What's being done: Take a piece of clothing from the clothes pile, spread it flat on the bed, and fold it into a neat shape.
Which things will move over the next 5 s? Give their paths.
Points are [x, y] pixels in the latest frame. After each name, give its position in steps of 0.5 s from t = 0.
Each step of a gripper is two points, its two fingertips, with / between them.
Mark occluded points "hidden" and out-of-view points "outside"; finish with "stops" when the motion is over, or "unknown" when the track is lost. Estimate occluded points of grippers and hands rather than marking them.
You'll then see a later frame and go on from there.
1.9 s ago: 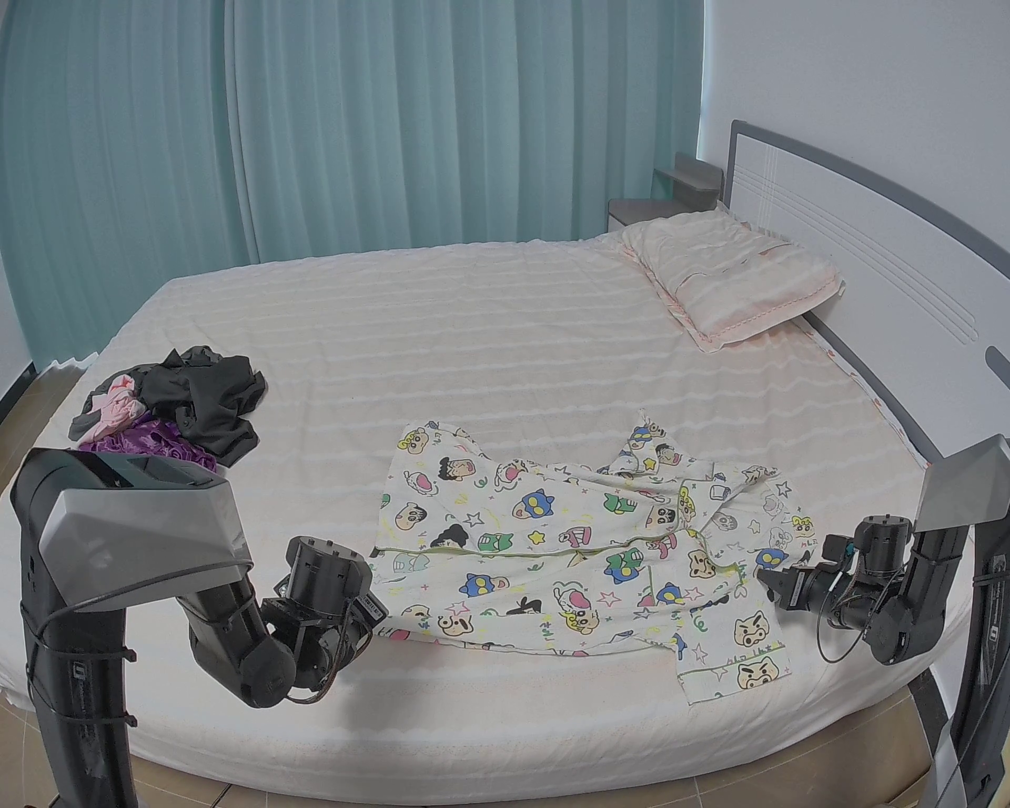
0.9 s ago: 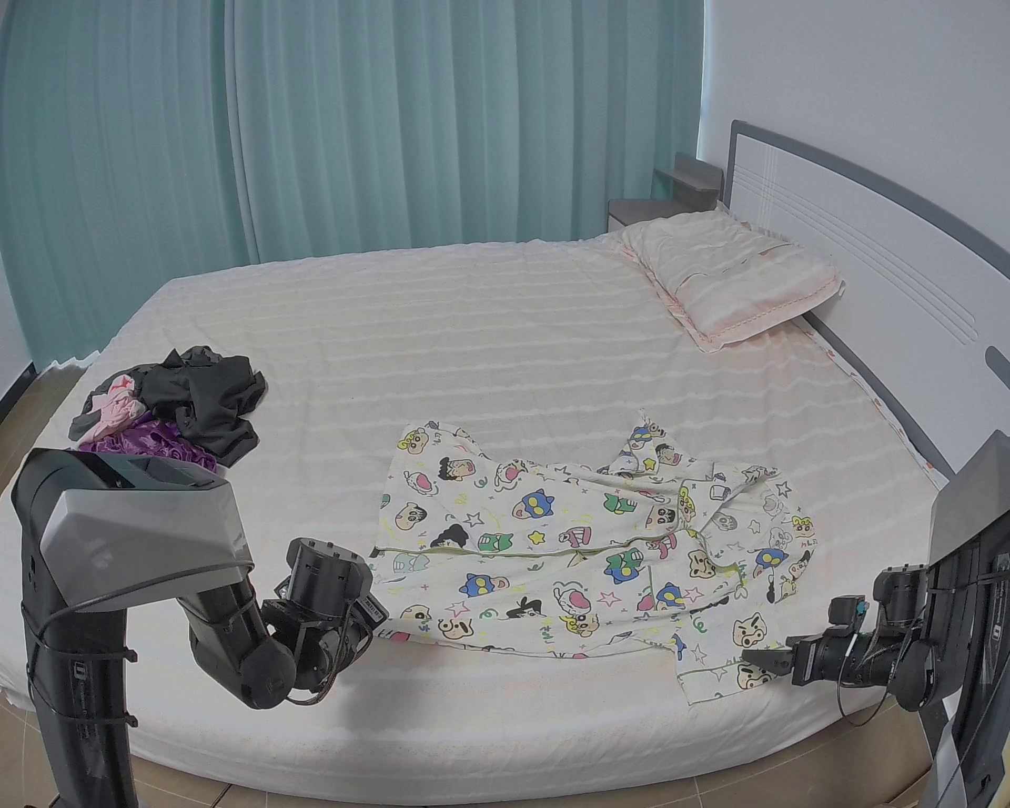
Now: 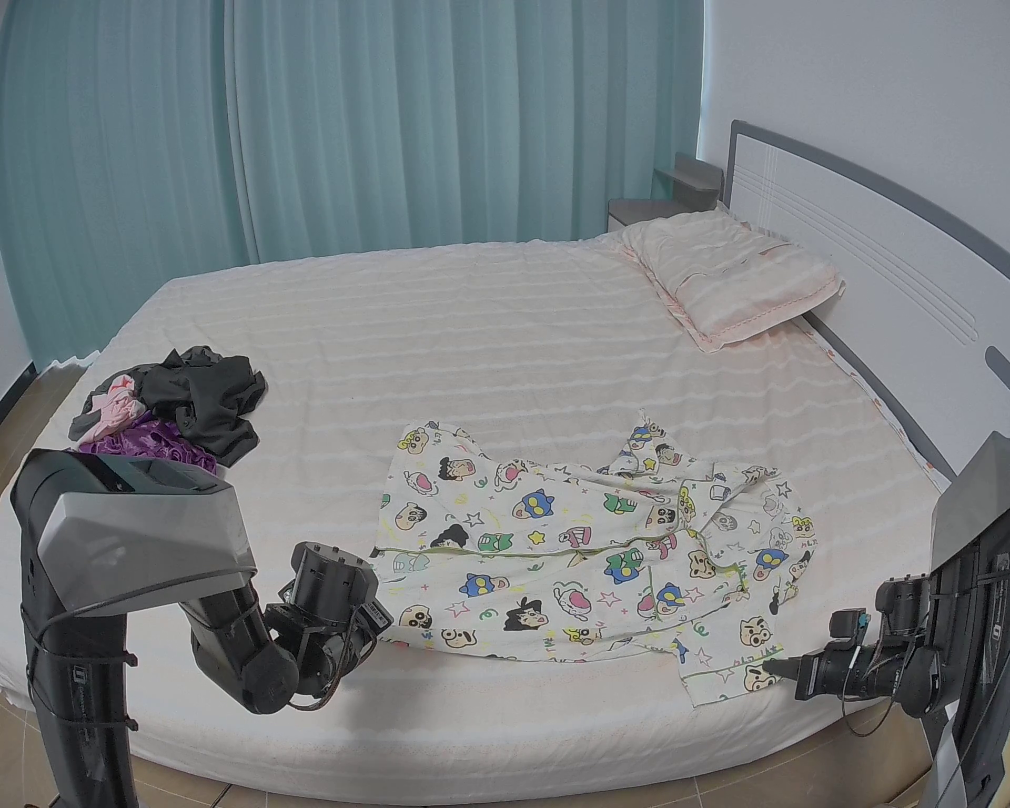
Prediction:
white cartoon-print pajama shirt: [600, 555] [597, 560] [595, 564] [594, 568] [595, 567] [593, 572] [590, 581] [587, 586] [585, 588] [584, 592] [571, 615]
robot's left gripper: [359, 617]/[362, 615] [353, 625]/[356, 623] [345, 657]/[348, 656] [352, 682]/[355, 681] [356, 675]/[359, 675] [352, 681]/[356, 681] [347, 704]/[351, 704] [327, 713]/[381, 715] [306, 680]/[384, 667] [300, 619]/[366, 580] [311, 629]/[373, 584]
robot's right gripper: [766, 666]/[768, 665] [781, 668]/[783, 668] [790, 670]/[792, 669] [794, 654]/[796, 652] [805, 646]/[807, 645] [818, 659]/[820, 658] [815, 702]/[816, 700] [799, 720]/[827, 704] [813, 690]/[853, 674] [798, 549]/[832, 568] [760, 526]/[793, 555]

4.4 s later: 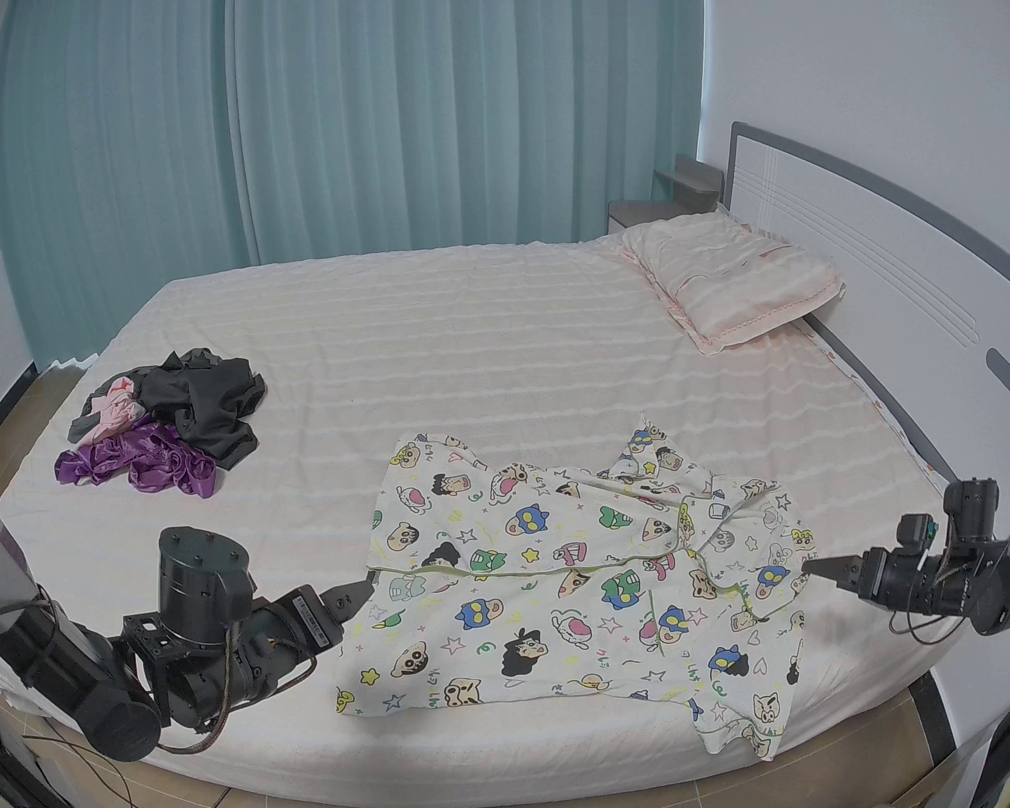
white cartoon-print pajama shirt: [585, 589] [572, 612] [559, 635] [543, 650] [541, 660] [540, 669] stops
robot's left gripper: [299, 626]/[366, 590] [309, 625]/[371, 580] [321, 642]/[385, 600] [325, 629]/[385, 584] [326, 630]/[386, 586] [325, 631]/[385, 587] [324, 633]/[383, 589] [318, 633]/[377, 587] [314, 631]/[372, 584] stops
robot's right gripper: [806, 568]/[840, 584] [763, 523]/[796, 550] [749, 525]/[782, 558] [714, 484]/[751, 528] [653, 473]/[697, 514] [586, 492]/[638, 529] [578, 496]/[632, 532] [568, 501]/[623, 535] [535, 479]/[589, 516] [543, 455]/[591, 496] [583, 425]/[633, 461]

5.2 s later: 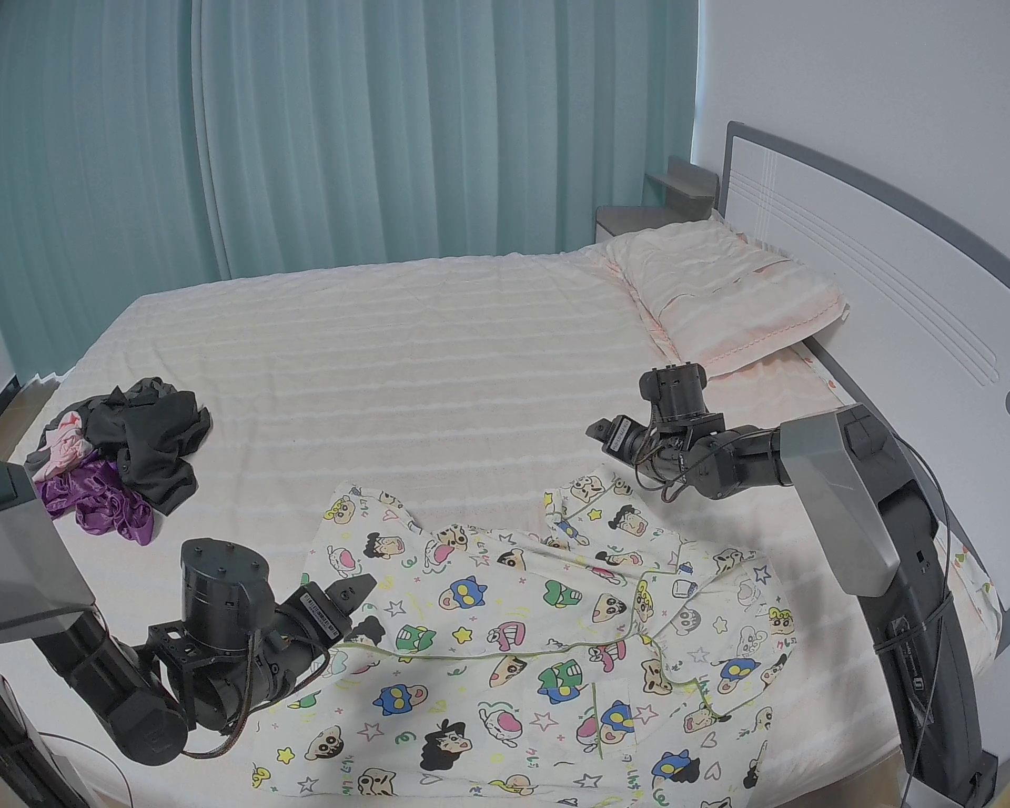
robot's right gripper: [595, 432]/[647, 463] [597, 472]/[652, 493] [620, 494]/[628, 497] [646, 473]/[649, 474] [665, 474]/[668, 475] [680, 471]/[682, 473] [689, 429]/[691, 431] [654, 440]/[703, 467] [640, 476]/[684, 492] [661, 468]/[663, 469] [680, 468]/[682, 469]

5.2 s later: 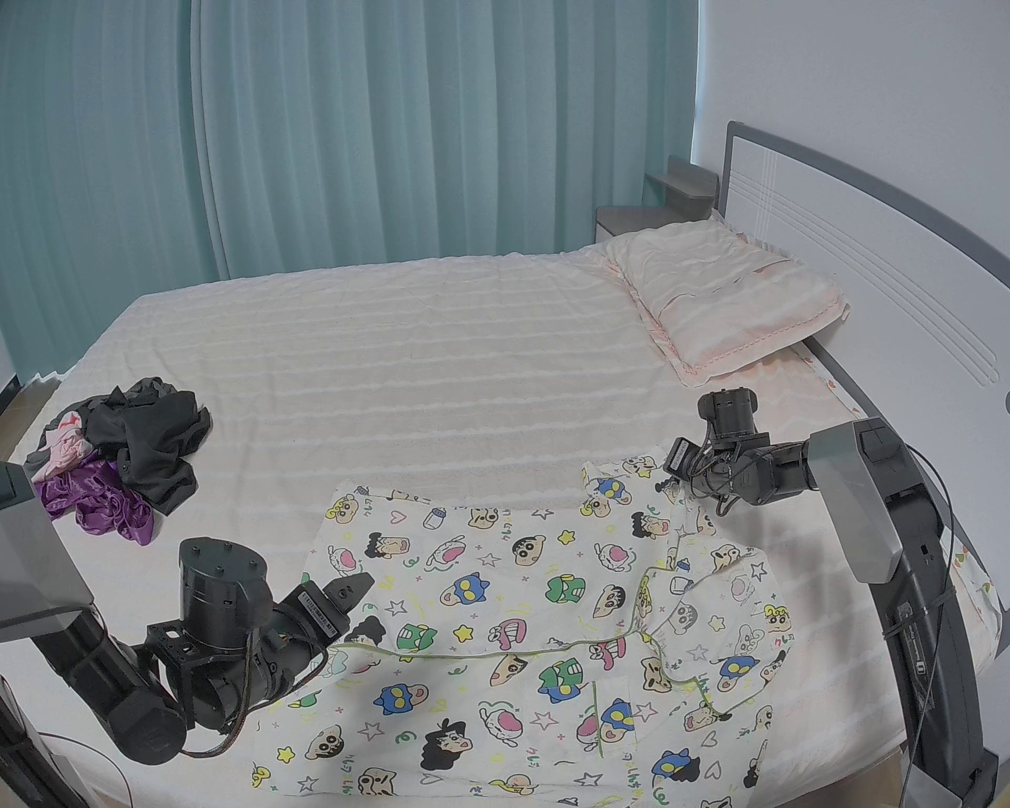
white cartoon-print pajama shirt: [543, 658] [542, 647] [542, 635] [542, 625] [562, 621] [595, 623] [601, 627] stops
robot's left gripper: [310, 629]/[367, 581] [309, 630]/[366, 582] [308, 631]/[364, 581] [307, 624]/[361, 572] [296, 614]/[345, 558] [306, 569]/[366, 522] [359, 577]/[421, 547] [360, 612]/[420, 579] [355, 615]/[417, 585] [379, 605]/[382, 603] [363, 612]/[366, 611]
robot's right gripper: [681, 468]/[683, 470] [667, 434]/[715, 464] [686, 429]/[735, 460] [711, 475]/[757, 513] [714, 481]/[760, 521] [713, 476]/[759, 516] [714, 483]/[758, 522] stops

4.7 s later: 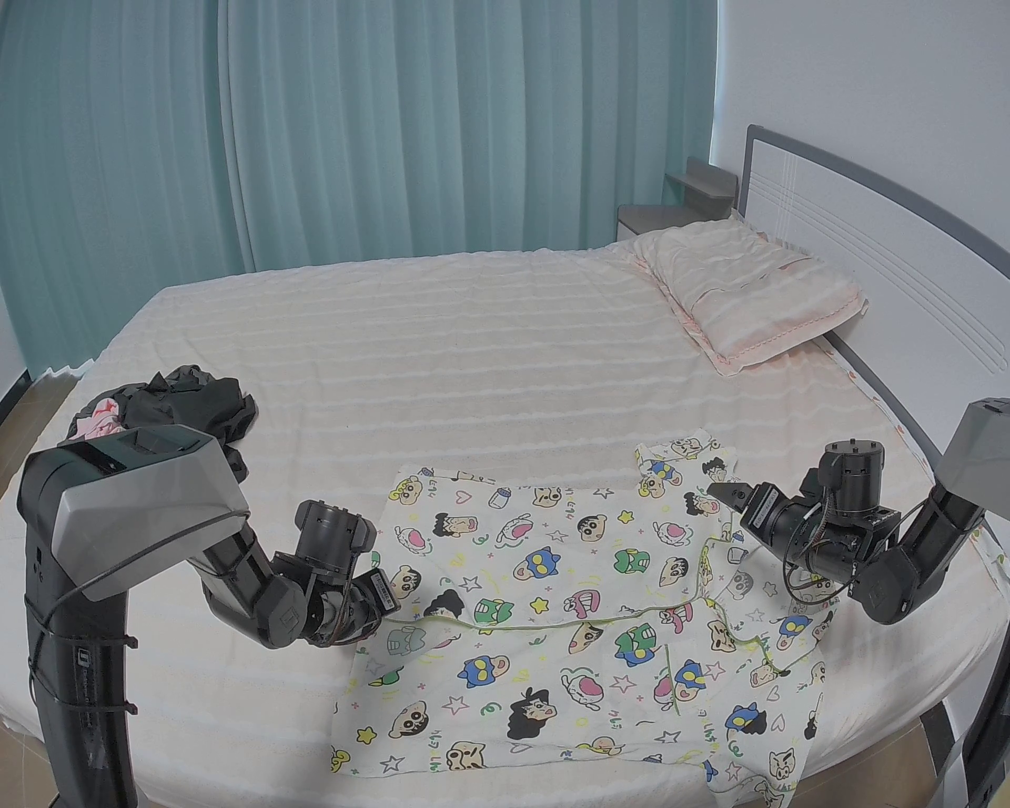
robot's left gripper: [373, 607]/[376, 605] [359, 613]/[362, 612] [322, 622]/[386, 591] [348, 652]/[416, 635] [369, 676]/[435, 685] [359, 690]/[424, 699] [360, 694]/[427, 704] [400, 713]/[471, 731] [429, 742]/[501, 768] [411, 710]/[484, 721] [353, 676]/[417, 687]

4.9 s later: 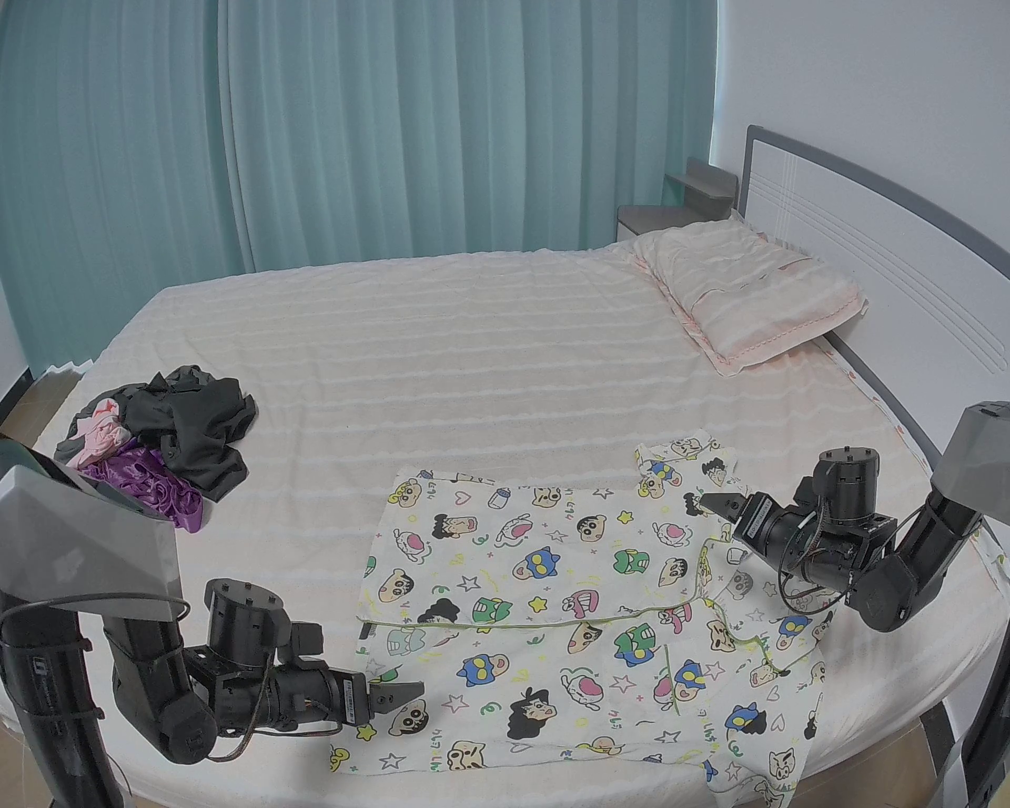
robot's left gripper: [355, 677]/[420, 687] [357, 684]/[420, 695] [370, 696]/[400, 701] [389, 698]/[392, 699] [438, 730]/[441, 731] [407, 726]/[482, 753] [416, 706]/[496, 729] [440, 744]/[517, 769] [443, 756]/[519, 778] [438, 737]/[516, 750] [406, 724]/[475, 709]

